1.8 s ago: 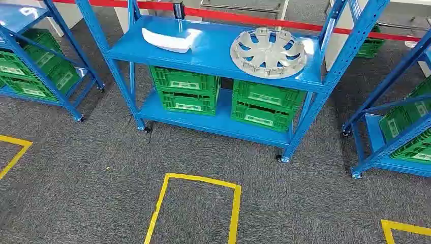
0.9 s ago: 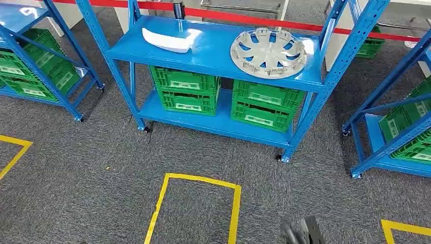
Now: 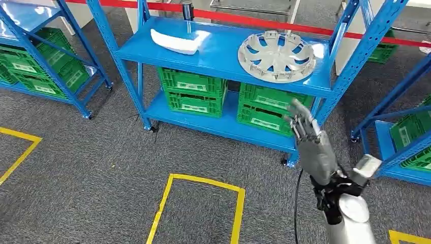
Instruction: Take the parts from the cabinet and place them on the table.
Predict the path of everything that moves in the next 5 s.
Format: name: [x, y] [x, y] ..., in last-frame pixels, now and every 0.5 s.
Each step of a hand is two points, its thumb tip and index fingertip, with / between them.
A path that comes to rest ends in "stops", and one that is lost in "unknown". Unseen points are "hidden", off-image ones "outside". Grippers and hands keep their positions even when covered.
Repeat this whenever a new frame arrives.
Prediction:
silver wheel cover: [277, 57] [267, 55] [277, 60] [276, 61] [284, 63] [285, 63] [285, 64] [288, 66] [294, 69] [293, 70] [298, 74]
right robot hand: [322, 168]/[295, 100] [428, 208]/[331, 81] [424, 219]/[307, 93] [407, 217]/[287, 97] [387, 209]/[272, 99] [334, 202]/[242, 117] [303, 199]/[224, 129] [289, 194]/[221, 131] [272, 174]/[233, 120] [280, 164]/[256, 112] [302, 160]/[281, 106]

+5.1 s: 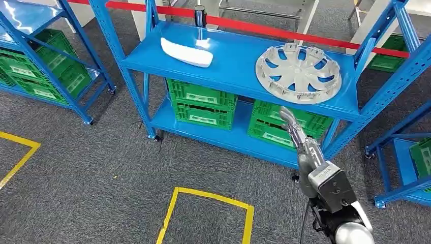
silver wheel cover: [298, 74] [295, 76] [293, 78] [289, 82] [294, 87] [296, 92] [295, 97] [293, 101] [301, 109] [298, 115] [306, 125]
right robot hand: [303, 160]/[282, 108] [301, 166]/[273, 110] [300, 169]/[267, 112] [302, 168]/[268, 112] [303, 167]/[270, 113] [303, 167]/[271, 113] [303, 166]/[271, 113] [302, 165]/[271, 113] [303, 167]/[272, 116] [304, 170]/[274, 119] [308, 173]/[276, 120]

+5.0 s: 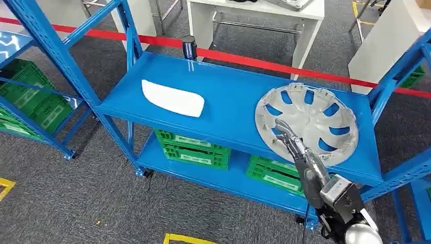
silver wheel cover: [306, 125] [302, 131] [311, 139] [307, 141] [312, 144] [318, 142] [326, 142] stops
right robot hand: [308, 173]/[276, 120] [304, 179]/[272, 127] [275, 175]/[266, 116] [264, 157]/[273, 115] [266, 174]/[274, 143] [274, 182]/[279, 157] [281, 181]/[288, 145] [282, 173]/[294, 133] [276, 168]/[289, 136] [279, 161]/[291, 131] [288, 156]/[301, 127]

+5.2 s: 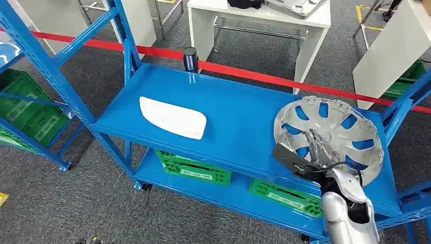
silver wheel cover: [329, 143] [322, 141] [325, 141] [331, 143] [328, 144] [317, 145] [306, 146] [277, 146] [284, 148] [277, 146] [274, 145]
right robot hand: [290, 158]/[304, 132] [295, 164]/[305, 139] [299, 168]/[305, 150] [302, 169]/[306, 156] [299, 167]/[302, 154] [292, 164]/[293, 151] [286, 161]/[284, 147] [295, 144]/[290, 133] [290, 147]/[283, 133] [261, 180]/[257, 141] [250, 199]/[241, 148]
left robot hand: [111, 243]/[96, 238] [114, 243]/[101, 239] [117, 241]/[103, 237] [118, 239]/[103, 236] [113, 237]/[107, 234] [106, 235]/[112, 231] [98, 233]/[117, 229] [93, 241]/[111, 235] [84, 242]/[101, 235] [88, 243]/[103, 238] [88, 243]/[103, 237]

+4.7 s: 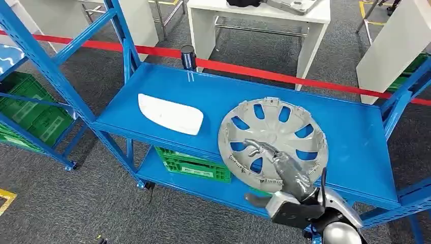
silver wheel cover: [273, 145] [274, 144] [274, 143] [275, 142] [271, 142] [270, 142] [272, 142] [277, 142] [276, 140] [277, 140] [265, 134]
right robot hand: [246, 197]/[245, 141] [252, 200]/[238, 152] [251, 196]/[233, 156] [249, 189]/[234, 153] [254, 183]/[242, 149] [255, 185]/[247, 156] [258, 186]/[250, 159] [262, 182]/[254, 157] [261, 178]/[253, 159] [262, 175]/[255, 158] [274, 169]/[274, 148]
left robot hand: [88, 243]/[103, 239] [88, 243]/[103, 237] [88, 241]/[105, 235] [90, 238]/[107, 232] [93, 238]/[110, 232] [96, 236]/[112, 231] [97, 234]/[113, 229] [96, 232]/[112, 227] [97, 233]/[111, 227] [95, 235]/[107, 228] [91, 237]/[104, 230]

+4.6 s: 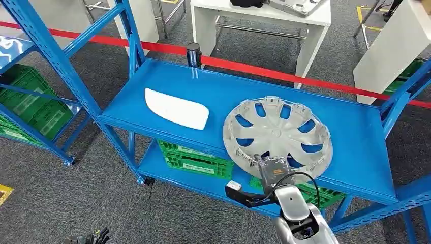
silver wheel cover: [277, 140] [261, 132] [245, 124] [225, 159] [201, 227] [202, 242] [216, 234] [212, 232] [208, 234] [205, 234] [203, 233]
right robot hand: [263, 175]/[257, 158] [277, 167]/[278, 145] [290, 159]/[299, 133] [303, 175]/[306, 139] [308, 210]/[291, 169] [301, 219]/[281, 188] [302, 214]/[280, 185] [304, 209]/[282, 181] [302, 210]/[280, 182] [297, 212]/[276, 185] [296, 212]/[274, 186]
left robot hand: [94, 235]/[106, 229] [90, 238]/[104, 230] [87, 240]/[102, 231] [85, 242]/[100, 232] outside outside outside outside outside outside outside

